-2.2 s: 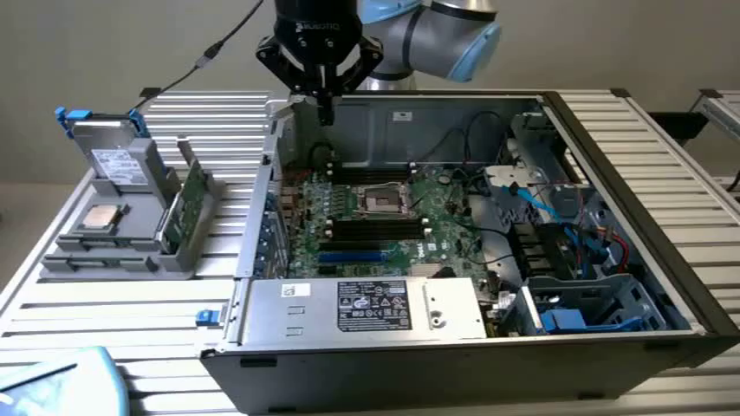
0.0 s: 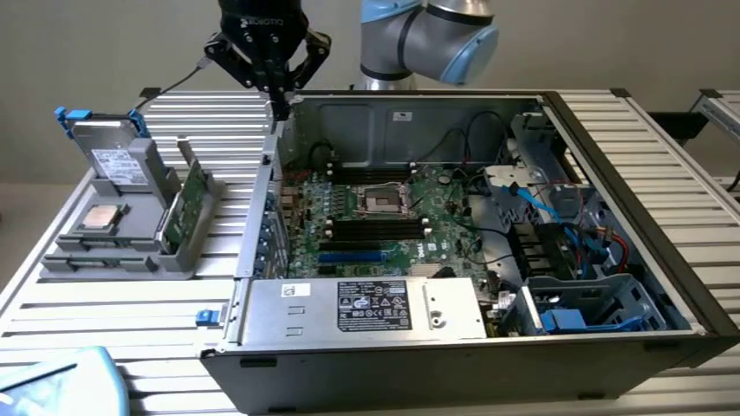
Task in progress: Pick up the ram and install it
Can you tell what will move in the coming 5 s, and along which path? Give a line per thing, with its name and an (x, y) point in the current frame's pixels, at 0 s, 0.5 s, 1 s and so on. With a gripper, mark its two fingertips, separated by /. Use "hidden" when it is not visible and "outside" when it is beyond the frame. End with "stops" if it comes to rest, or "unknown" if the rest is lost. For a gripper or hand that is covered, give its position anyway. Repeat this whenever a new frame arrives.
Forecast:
gripper: (284, 115)/(283, 115) (265, 115)/(264, 115) (246, 116)/(246, 116) (228, 118)/(227, 118) (210, 121)/(209, 121) (191, 123)/(191, 123) (172, 124)/(172, 124) (154, 125)/(153, 125) (135, 127)/(134, 127) (115, 129)/(115, 129) (95, 131)/(95, 131)

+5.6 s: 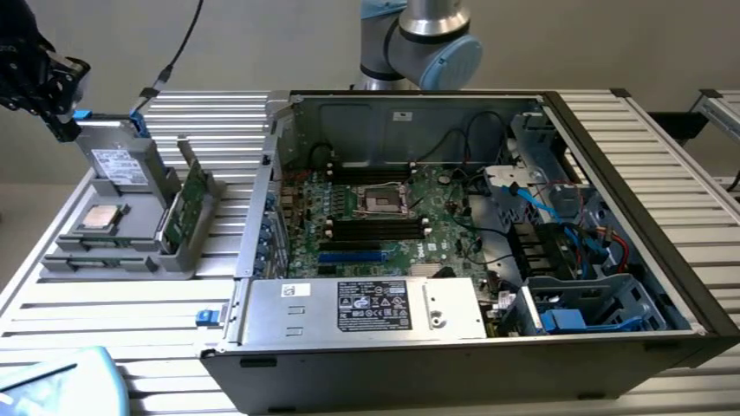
gripper: (73, 134)/(73, 134) (61, 138)/(60, 138) (51, 146)/(51, 146) (51, 146)/(51, 146) (51, 146)/(51, 146) (51, 146)/(51, 146) (52, 148)/(51, 148) (52, 151)/(52, 151) (53, 154)/(52, 154) stops

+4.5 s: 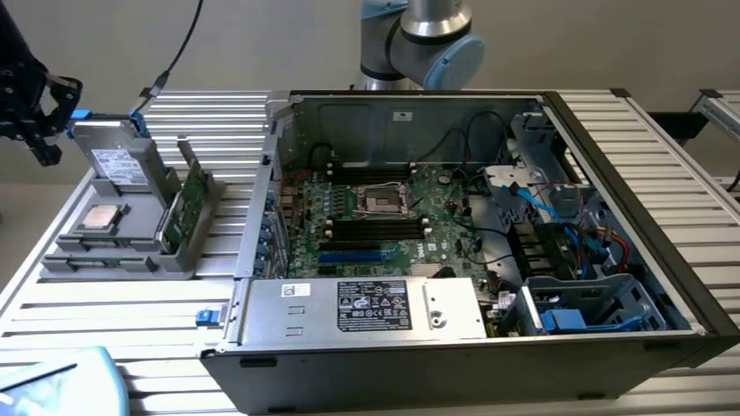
gripper: (53, 157)/(52, 157) (53, 159)/(53, 159) (54, 162)/(53, 162) (54, 164)/(53, 164) (55, 167)/(54, 167) (56, 170)/(55, 170) (56, 172)/(56, 173) (57, 175)/(57, 175) (58, 178)/(58, 178) (60, 180)/(59, 181) (61, 183)/(61, 183)

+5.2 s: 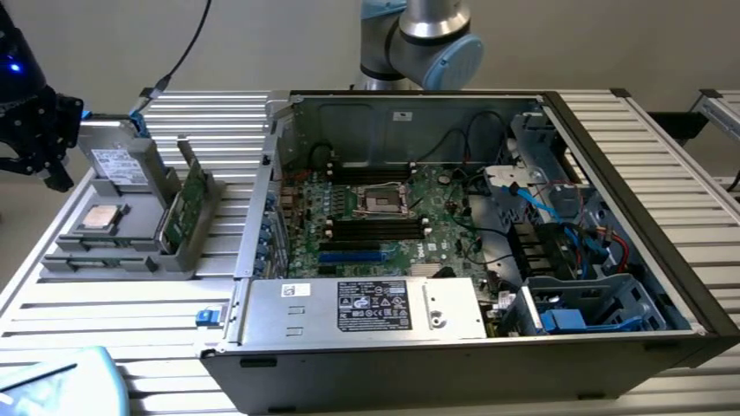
gripper: (62, 184)/(61, 185) (63, 187)/(63, 187) (64, 189)/(64, 189) (65, 190)/(65, 191) (69, 186)/(61, 195) (73, 188)/(62, 200) (76, 193)/(66, 204) (77, 197)/(68, 208) (80, 196)/(71, 208) (78, 199)/(69, 211) (81, 205)/(72, 217)

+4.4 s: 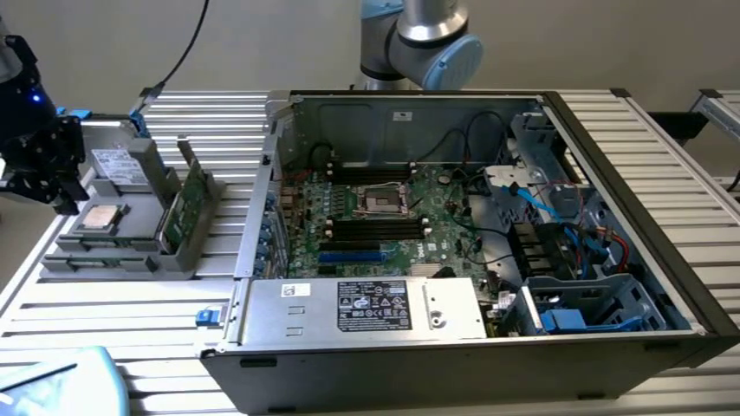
gripper: (78, 198)/(69, 210) (80, 204)/(71, 216) (83, 210)/(74, 222) (85, 216)/(77, 228) (87, 222)/(79, 235) (89, 229)/(81, 242) (91, 235)/(84, 248) (94, 240)/(87, 253) (97, 244)/(91, 257) (100, 248)/(94, 261) (103, 249)/(97, 262)

